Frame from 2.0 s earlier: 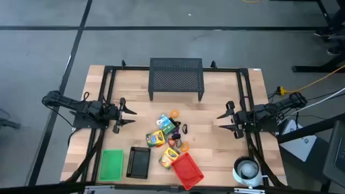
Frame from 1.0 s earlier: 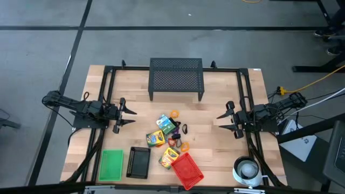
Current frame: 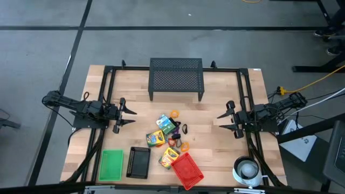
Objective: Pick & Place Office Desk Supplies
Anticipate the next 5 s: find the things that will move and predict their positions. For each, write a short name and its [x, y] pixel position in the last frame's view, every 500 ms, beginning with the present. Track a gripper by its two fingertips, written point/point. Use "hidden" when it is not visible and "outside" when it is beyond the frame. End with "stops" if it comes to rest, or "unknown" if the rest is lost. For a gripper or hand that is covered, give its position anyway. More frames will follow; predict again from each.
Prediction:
robot's left gripper: [137, 115]/[136, 122] [137, 115]/[136, 121] [137, 108]/[137, 115] [137, 108]/[137, 114] [137, 111]/[137, 117] [135, 99]/[137, 104] [134, 97]/[136, 102] [141, 98]/[143, 104] [152, 99]/[153, 105] [155, 100]/[156, 106] [165, 112]/[164, 118]
robot's right gripper: [219, 126]/[217, 118] [221, 124]/[219, 116] [218, 113]/[219, 105] [218, 108]/[220, 101] [219, 108]/[220, 100] [216, 104]/[218, 98] [216, 95]/[220, 90] [205, 94]/[208, 88] [193, 96]/[195, 89] [191, 99]/[193, 92] [184, 111]/[186, 105]

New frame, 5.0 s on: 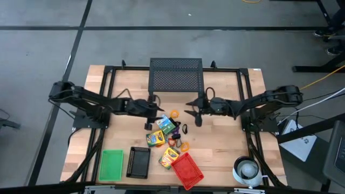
blue and green crayon box: [165, 124] [165, 124] [165, 124] [164, 123] [162, 122] [160, 120] stops
robot's left gripper: [165, 112]/[164, 118] [170, 119]/[168, 125] [176, 131]/[175, 132] [169, 130]/[169, 130] [161, 123]/[161, 123] [166, 123]/[166, 123] [166, 119]/[165, 122] [158, 119]/[157, 123] [157, 122]/[156, 126] stops
robot's right gripper: [184, 111]/[186, 105] [189, 115]/[191, 109] [189, 114]/[191, 108] [189, 114]/[191, 108] [189, 115]/[191, 109] [186, 120]/[187, 114] [184, 118]/[187, 112] [181, 126]/[185, 122] [186, 129]/[190, 125] [186, 128]/[190, 125] [186, 124]/[186, 124]

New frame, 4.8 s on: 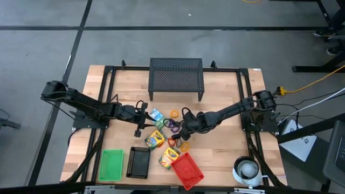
black elastic band: hidden [182, 131] [183, 142] [183, 156] [184, 167] [184, 170] [184, 173] stops
robot's right gripper: [187, 126]/[187, 126] [183, 126]/[183, 126] [182, 153]/[182, 153] [184, 163]/[184, 163] [184, 167]/[184, 162] [175, 156]/[176, 149] [172, 133]/[173, 128] [174, 129]/[175, 125] stops

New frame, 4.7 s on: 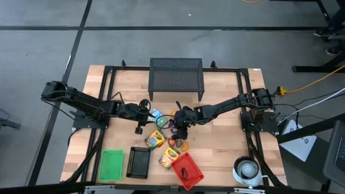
black elastic band: hidden hidden hidden [177, 120] [180, 139] [182, 158] [181, 166] stops
robot's right gripper: [176, 128]/[177, 123] [176, 128]/[177, 125] [176, 124]/[176, 124] [176, 124]/[176, 124] [180, 156]/[180, 156] [182, 167]/[182, 167] [183, 170]/[183, 167] [184, 172]/[183, 166] [173, 158]/[173, 153] [174, 146]/[174, 141] [174, 141]/[175, 136]

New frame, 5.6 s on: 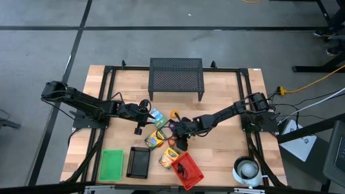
black elastic band: [176, 136] [177, 135] [175, 134] [170, 142] [178, 163] [181, 164] [183, 163] stops
robot's right gripper: [175, 139]/[176, 134] [175, 135]/[175, 133] [173, 134]/[173, 134] [167, 147]/[167, 147] [179, 169]/[179, 169] [184, 165]/[184, 165] [185, 166]/[185, 160] [183, 169]/[183, 161] [178, 165]/[176, 156] [174, 143]/[175, 135] [177, 143]/[178, 135]

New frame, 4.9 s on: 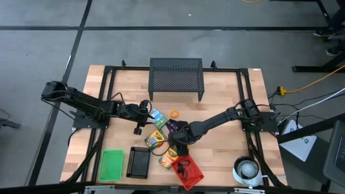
black elastic band: hidden hidden [178, 140] [180, 139] hidden hidden hidden [189, 169] stops
robot's right gripper: [178, 144]/[178, 136] [177, 139]/[177, 133] [177, 137]/[177, 137] [177, 141]/[177, 141] [183, 160]/[183, 160] [186, 170]/[186, 169] [188, 171]/[188, 168] [188, 171]/[188, 165] [174, 135]/[175, 129] [171, 124]/[172, 118] [170, 122]/[171, 117]

